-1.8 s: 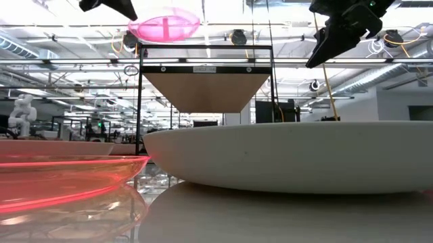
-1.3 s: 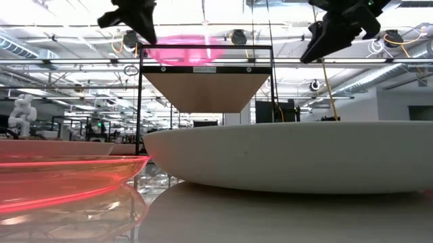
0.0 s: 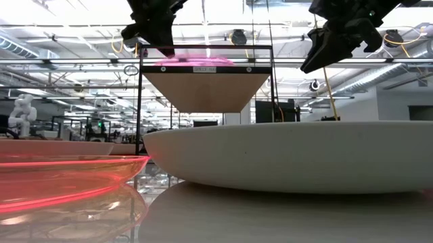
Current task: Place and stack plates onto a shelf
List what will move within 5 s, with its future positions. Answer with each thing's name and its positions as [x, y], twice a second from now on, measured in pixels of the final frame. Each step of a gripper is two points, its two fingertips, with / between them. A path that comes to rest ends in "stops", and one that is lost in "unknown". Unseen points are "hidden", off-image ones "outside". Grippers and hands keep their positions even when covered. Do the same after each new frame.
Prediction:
translucent pink plate: [195, 65] [195, 66] [194, 66] [197, 66] [206, 66] stops
white plate: [310, 156] [310, 156] [310, 156] [310, 156] [310, 156] [310, 156] [310, 156] [310, 156] [310, 156] [311, 156] [319, 156]
robot's left gripper: [172, 57]/[173, 56] [155, 30]/[155, 29] [141, 72]/[141, 72] [158, 74]/[158, 74] [162, 72]/[162, 72] [171, 63]/[171, 63] [160, 33]/[160, 33] [154, 26]/[154, 26] [151, 32]/[152, 32] stops
robot's right gripper: [305, 69]/[301, 68] [308, 72]/[305, 71] [309, 70]/[305, 70] [309, 70]/[305, 70] [309, 70]/[305, 70] [310, 67]/[307, 69] [313, 63]/[309, 67] [342, 70]/[335, 76] [380, 73]/[369, 81] [430, 120]/[390, 126] outside/[405, 113]

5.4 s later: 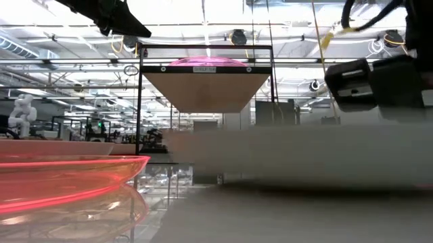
white plate: [325, 155] [328, 150] [313, 115] [247, 15] [222, 1] [214, 13] [208, 26] [209, 44] [206, 61] hidden hidden
robot's right gripper: outside outside outside outside outside outside [236, 26]/[236, 26] [227, 37]/[227, 37] [223, 65]/[223, 65] [220, 76]/[220, 76] [220, 76]/[219, 75]

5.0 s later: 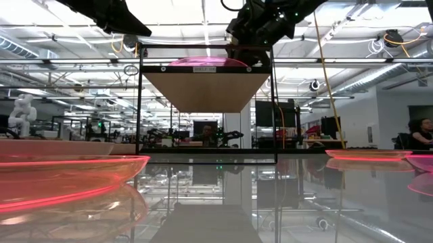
robot's left gripper: [151, 34]/[151, 33] [151, 33]/[151, 33] [151, 33]/[151, 33] [151, 35]/[151, 34] [151, 35]/[151, 35] [149, 39]/[150, 38] [147, 39]/[147, 38] [136, 52]/[136, 51] [127, 62]/[126, 61] [120, 71]/[119, 71] [104, 52]/[102, 50]
robot's right gripper: [220, 76]/[219, 75] [221, 72]/[220, 72] [223, 79]/[223, 79] [221, 78]/[221, 78] [219, 65]/[219, 65] [243, 20]/[243, 20] [294, 18]/[294, 18] [321, 67]/[321, 67] [345, 108]/[345, 108] [354, 126]/[354, 126] [357, 133]/[357, 133]

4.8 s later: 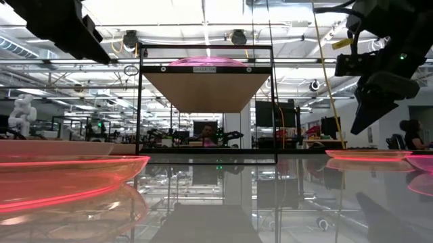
translucent orange plate: [369, 155] [369, 155] [369, 155] [369, 155] [369, 155] [356, 148] [331, 123] [305, 73] [285, 51] [264, 29] [255, 19]
robot's left gripper: [108, 61]/[107, 60] [104, 50]/[103, 49] [101, 62]/[99, 61] [105, 65]/[103, 64] [106, 65]/[104, 64] [106, 65]/[104, 64] [95, 50]/[93, 48] [135, 6]/[133, 5] outside outside/[197, 1] [215, 6]/[208, 16]
robot's right gripper: [355, 129]/[355, 129] [361, 139]/[361, 139] [363, 151]/[361, 147] [359, 150]/[357, 146] [366, 154]/[365, 151] [364, 152]/[364, 152] [331, 107]/[331, 107] [312, 43]/[312, 43] outside outside outside

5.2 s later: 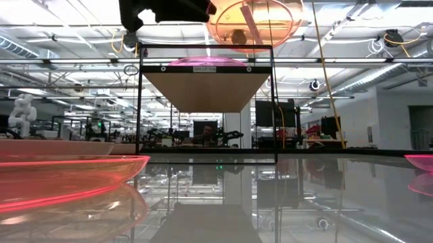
translucent orange plate: [255, 18] [256, 19] [261, 25] [264, 25] [260, 19] [247, 16] [230, 24] [213, 41] [208, 51] [206, 66] [207, 65]
robot's left gripper: [214, 9]/[207, 17] [216, 15]/[211, 21] [218, 25]/[216, 28] [222, 29]/[221, 30] [221, 25]/[221, 26] [216, 29]/[216, 29] [194, 19]/[194, 19] [182, 43]/[182, 43] [180, 46]/[180, 46] [184, 43]/[181, 44] [179, 47]/[177, 47]

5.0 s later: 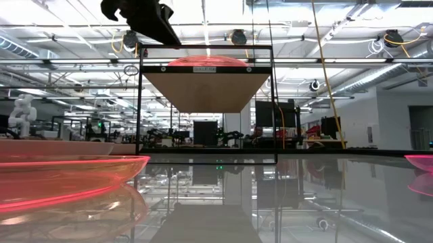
opaque pale pink plate: [39, 150] [39, 150] [39, 150] [39, 150] [39, 150] [39, 150] [39, 150] [39, 150] [40, 149] [44, 148] [51, 82]
robot's left gripper: [179, 47]/[177, 47] [143, 49]/[142, 49] [93, 25]/[88, 22] [16, 8]/outside outside outside outside outside outside outside outside

